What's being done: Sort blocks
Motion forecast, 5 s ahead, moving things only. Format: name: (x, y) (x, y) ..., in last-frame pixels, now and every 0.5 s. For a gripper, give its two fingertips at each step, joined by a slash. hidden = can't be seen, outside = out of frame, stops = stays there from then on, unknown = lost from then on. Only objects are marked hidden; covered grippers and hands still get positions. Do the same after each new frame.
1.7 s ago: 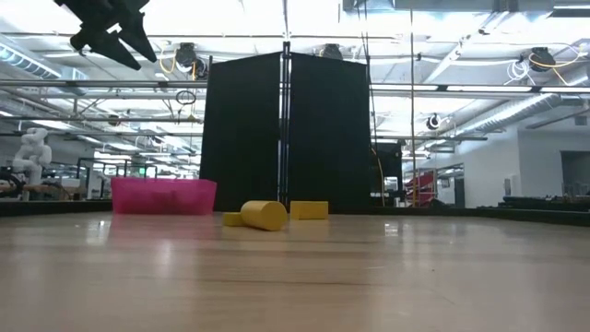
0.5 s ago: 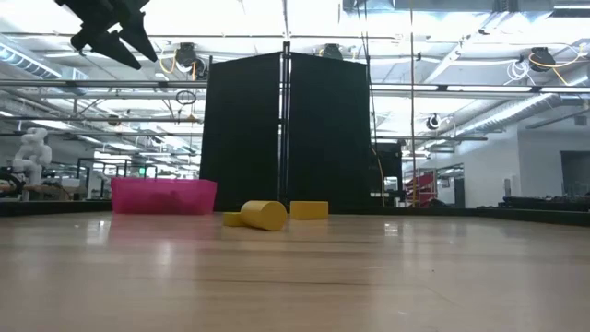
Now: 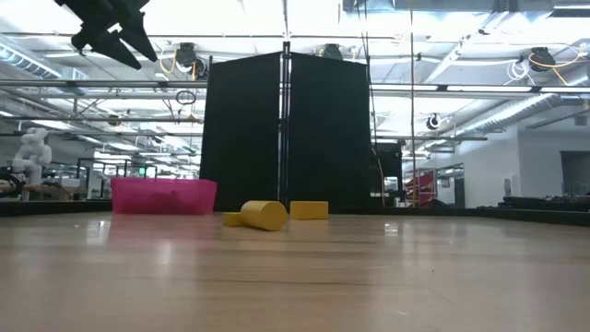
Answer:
short yellow rectangular block: (309, 210) (309, 210) (309, 210) (309, 210) (309, 210) (310, 210) (307, 153) (402, 34) (566, 2) hidden hidden
robot's right gripper: outside (506, 36)/(515, 67) (315, 71)/(319, 74) (289, 146)/(284, 140) (310, 190)/(299, 187) (314, 219)/(305, 214) (311, 183)/(307, 181) (385, 27)/(382, 34) outside outside outside

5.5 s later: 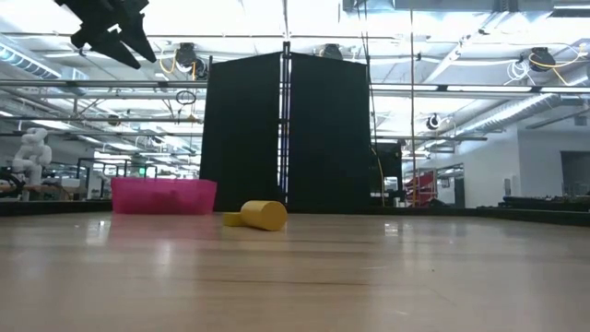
yellow cylinder block: (264, 215) (264, 215) (264, 215) (264, 215) (264, 215) (264, 215) (274, 199) (343, 106) (431, 1) hidden hidden
robot's right gripper: outside outside (326, 27)/(345, 59) (252, 123)/(280, 137) (260, 184)/(292, 188) (250, 214)/(285, 215) (266, 234)/(281, 233) (334, 86)/(343, 91) outside outside outside

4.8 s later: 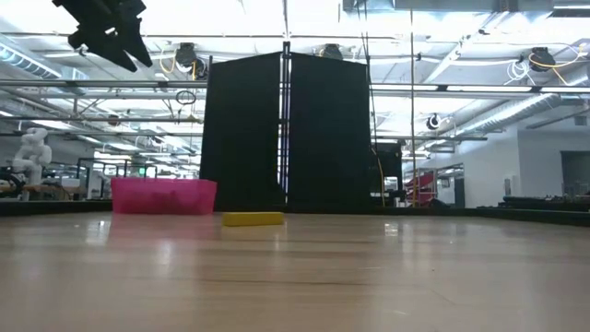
long flat yellow block: (253, 219) (253, 219) (253, 219) (253, 219) (253, 219) (253, 219) (253, 219) (262, 152) hidden hidden hidden
robot's right gripper: outside outside outside (319, 18)/(334, 51) (241, 92)/(240, 97) (249, 180)/(235, 177) (258, 227)/(249, 221) (255, 195)/(253, 194) outside outside outside

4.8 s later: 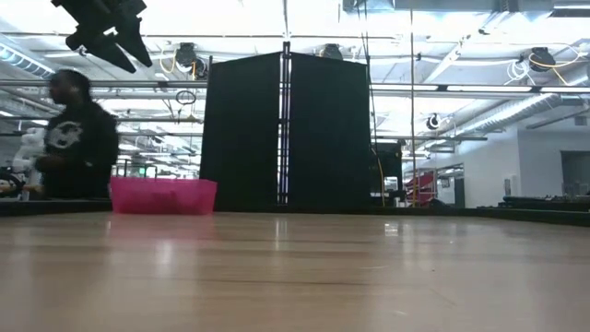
robot's left gripper: (134, 71)/(151, 65) (134, 71)/(151, 65) (135, 70)/(152, 64) (153, 49)/(167, 36) outside outside outside (126, 41)/(117, 13) (141, 65)/(136, 41) (164, 103)/(157, 77) (151, 85)/(136, 54)
robot's right gripper: outside outside outside outside outside outside outside outside outside outside (519, 11)/(485, 41)

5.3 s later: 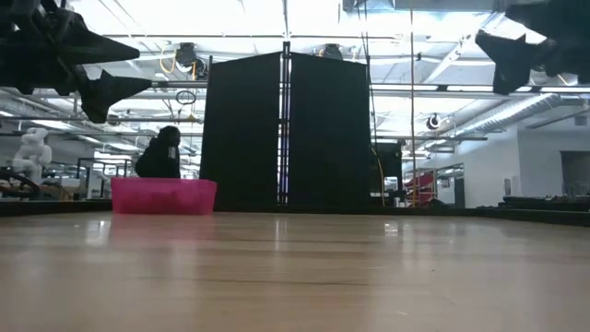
robot's left gripper: (150, 85)/(138, 56) (152, 91)/(147, 67) stops
robot's right gripper: (503, 12)/(475, 37) (498, 60)/(469, 81) (492, 60)/(464, 80) stops

